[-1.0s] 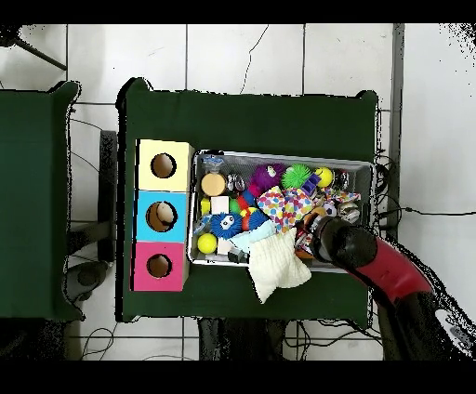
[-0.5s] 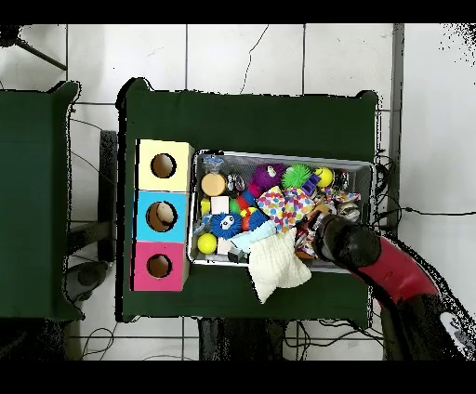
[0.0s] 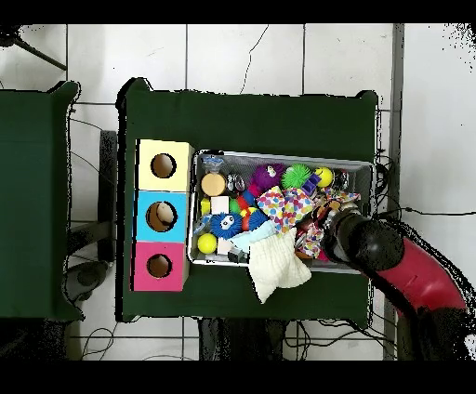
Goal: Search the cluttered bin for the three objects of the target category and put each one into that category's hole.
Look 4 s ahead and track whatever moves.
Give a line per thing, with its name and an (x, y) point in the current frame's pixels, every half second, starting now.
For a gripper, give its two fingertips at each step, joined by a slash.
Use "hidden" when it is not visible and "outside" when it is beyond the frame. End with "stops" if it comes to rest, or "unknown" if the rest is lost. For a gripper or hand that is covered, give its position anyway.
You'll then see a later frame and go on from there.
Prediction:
small tan toy figure: (331, 207) (328, 200) (309, 197) (280, 195) (266, 209) (237, 241) (192, 277) (184, 289) (198, 289)
gripper: (333, 219)/(333, 219) (328, 211)/(328, 211) (306, 207)/(306, 207) (278, 206)/(278, 206) (275, 222)/(275, 222) (225, 259)/(225, 259) (189, 292)/(189, 292) (189, 299)/(189, 299) (205, 297)/(205, 297)

